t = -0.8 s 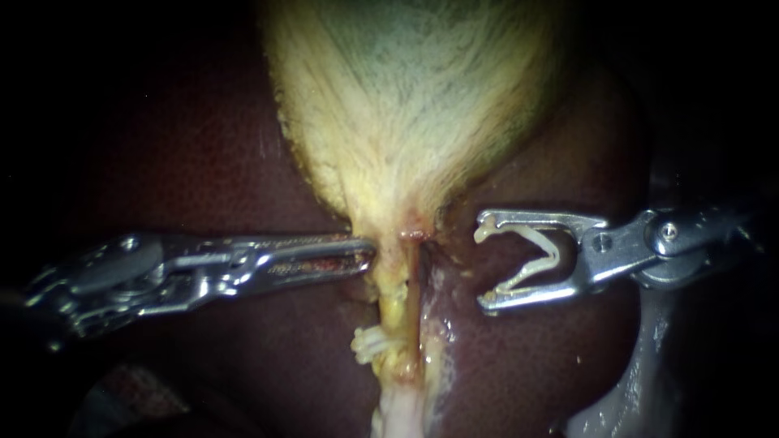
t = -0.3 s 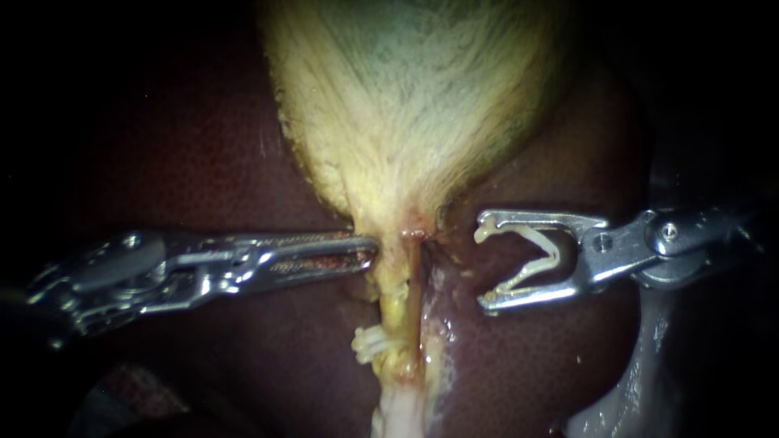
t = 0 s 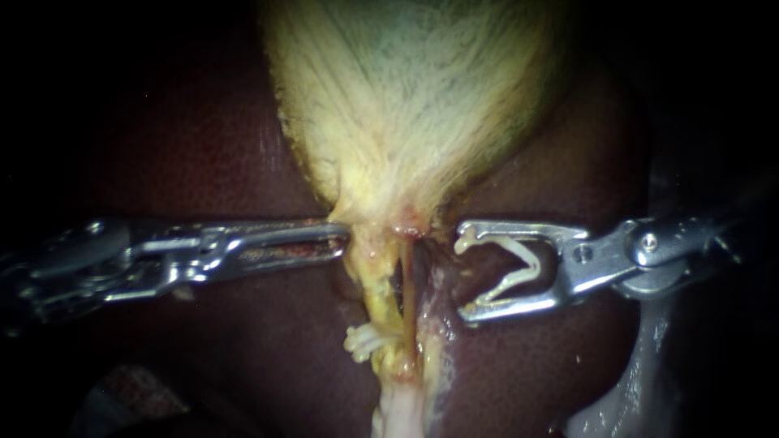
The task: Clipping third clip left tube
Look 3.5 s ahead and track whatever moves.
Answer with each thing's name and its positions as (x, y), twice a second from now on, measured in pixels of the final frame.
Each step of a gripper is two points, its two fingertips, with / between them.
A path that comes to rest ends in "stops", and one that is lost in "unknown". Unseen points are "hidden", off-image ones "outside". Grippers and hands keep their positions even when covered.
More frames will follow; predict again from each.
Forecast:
white surgical clip: (500, 275) (441, 308) (403, 313) (383, 310) (370, 314) (356, 317) (349, 315) (344, 311)
yellowish duct tube: (379, 296) (347, 290) (341, 292) stops
left gripper: (348, 229)/(344, 248) (301, 218)/(299, 237) (298, 227)/(295, 249) (297, 242)/(295, 264) (302, 244)/(299, 266) (307, 247)/(303, 267) stops
right gripper: (459, 229)/(463, 319) (400, 268)/(400, 352) (365, 275)/(362, 353) (357, 270)/(343, 348) (350, 271)/(329, 349) (343, 272)/(316, 350) (334, 281)/(309, 339) (325, 292)/(303, 325)

